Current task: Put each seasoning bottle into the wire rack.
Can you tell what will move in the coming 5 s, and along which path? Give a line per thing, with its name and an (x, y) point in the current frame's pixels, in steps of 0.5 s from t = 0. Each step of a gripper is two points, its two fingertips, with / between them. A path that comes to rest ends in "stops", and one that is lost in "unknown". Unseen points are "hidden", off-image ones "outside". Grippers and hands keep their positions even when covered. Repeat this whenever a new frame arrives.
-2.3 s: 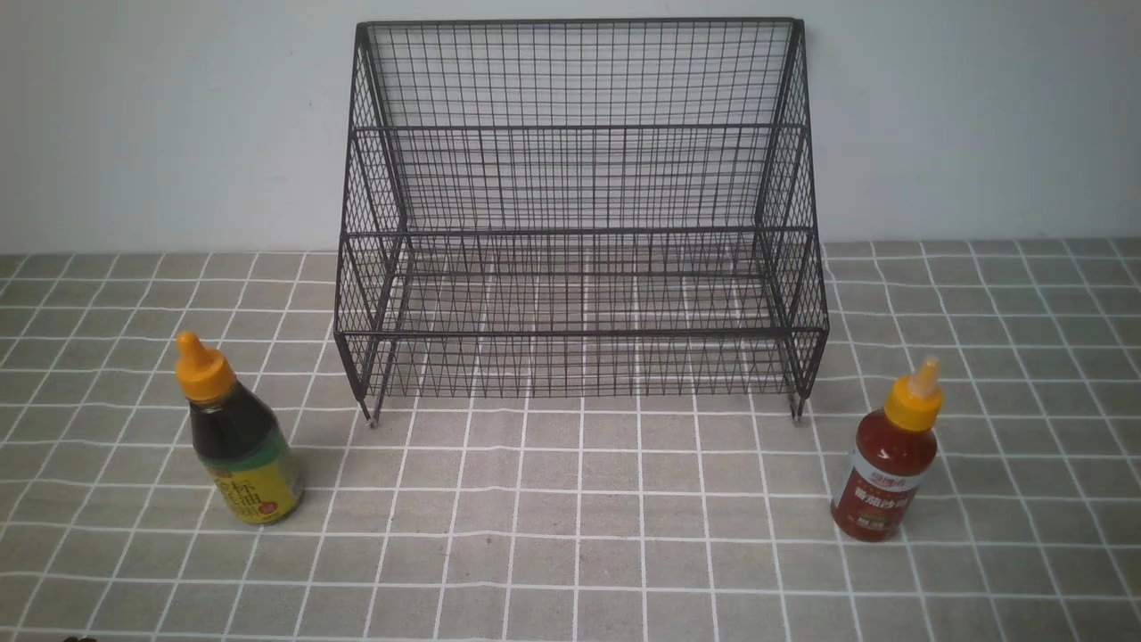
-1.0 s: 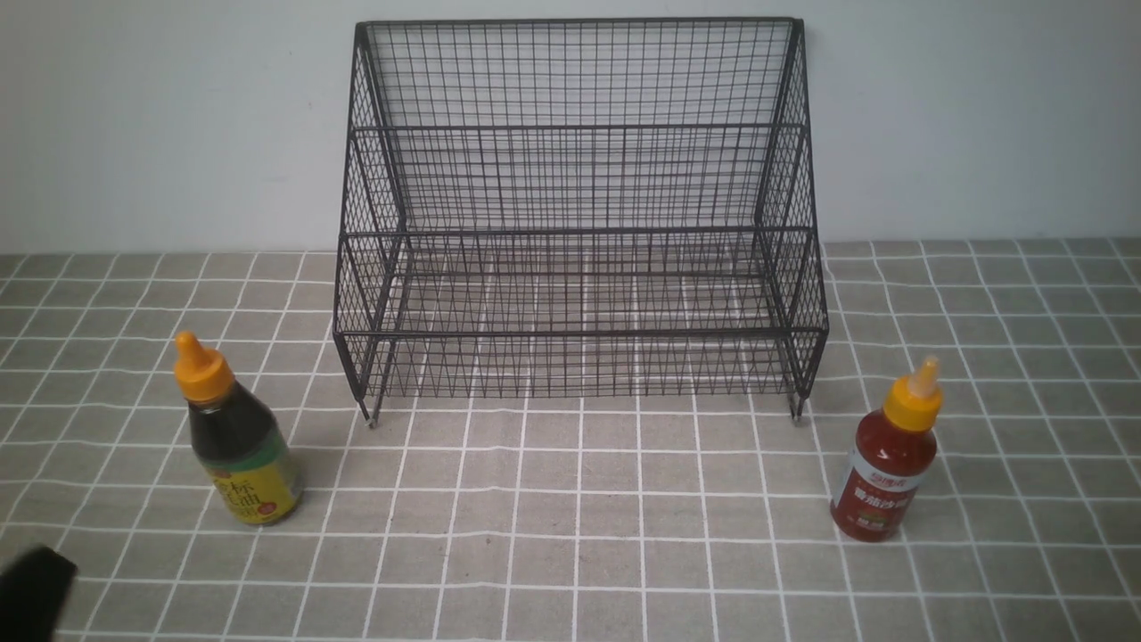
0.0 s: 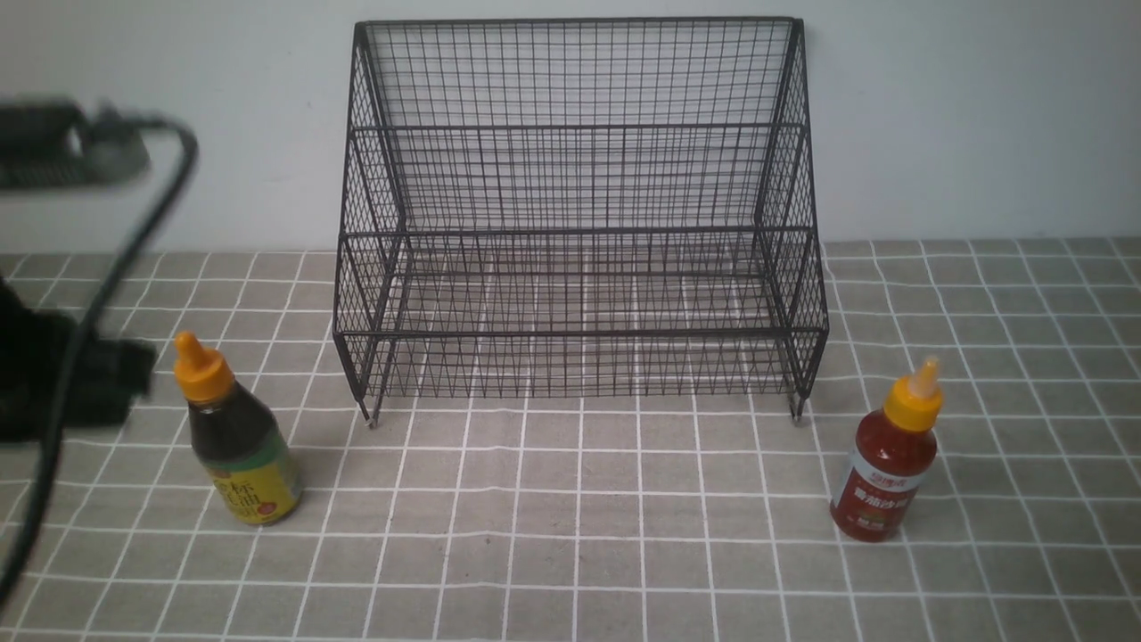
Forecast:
dark sauce bottle with yellow label: (239, 440) (239, 440) (239, 440) (239, 440) (239, 440) (239, 440) (266, 383) (352, 291) (406, 246) (417, 264) (422, 291)
robot's left gripper: (121, 422)/(121, 422) (121, 271)/(122, 271) (125, 312)/(213, 310) (158, 362)/(243, 362) (164, 361)/(248, 371) (184, 379)/(243, 386) (212, 369)/(255, 371) (331, 202)/(378, 206) (362, 166)/(407, 174) (395, 181)/(437, 188) (405, 251)/(444, 258)
robot's right gripper: outside outside outside outside (1139, 491)/(1139, 491) (1136, 504)/(1136, 504) (1135, 510)/(1135, 510) (1128, 507)/(1128, 507) (1139, 471)/(1139, 471) outside (1038, 407)/(1074, 399)

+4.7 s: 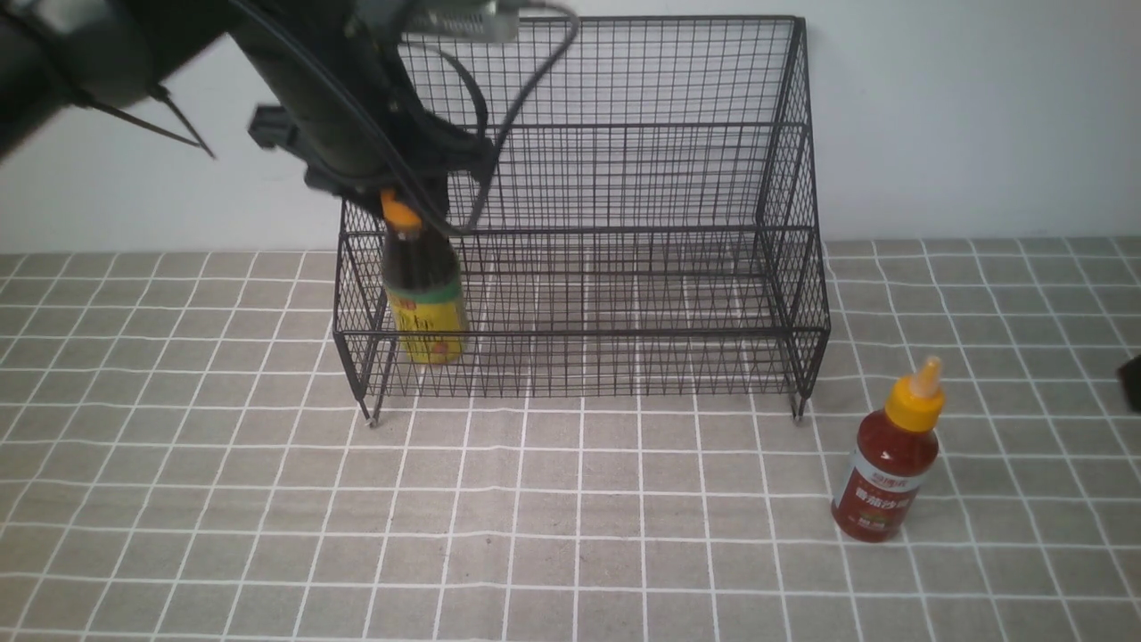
red sauce bottle with yellow cap: (888, 460) (888, 460) (888, 460) (929, 440) (883, 144) (752, 136) (724, 221) (720, 243) stops
robot's left gripper: (401, 212)/(442, 218) (400, 253)/(444, 261) (374, 173)/(442, 184) outside (72, 243)/(72, 243) outside outside outside outside outside outside
robot's right gripper: (1137, 388)/outside (950, 390)/(1022, 368) (871, 414)/(946, 398) (905, 394)/(948, 381) (869, 41)/(918, 26) (733, 73)/(772, 60) (705, 165)/(739, 153) (697, 189)/(758, 172) outside outside outside

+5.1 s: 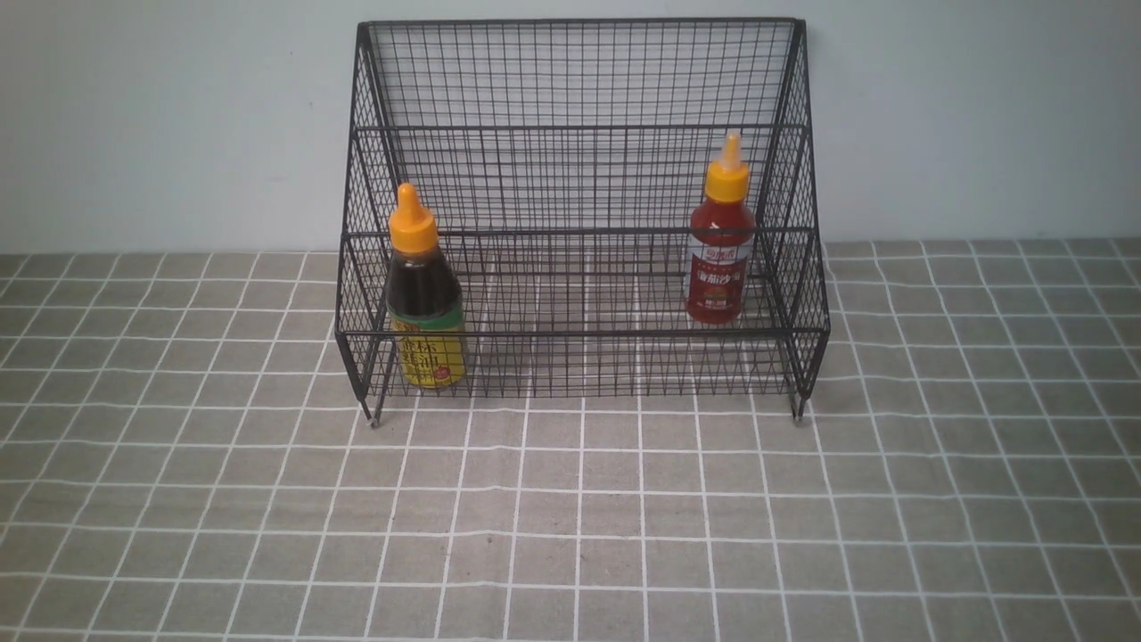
robot's left gripper: outside outside outside (27, 637)/(27, 637) outside stops

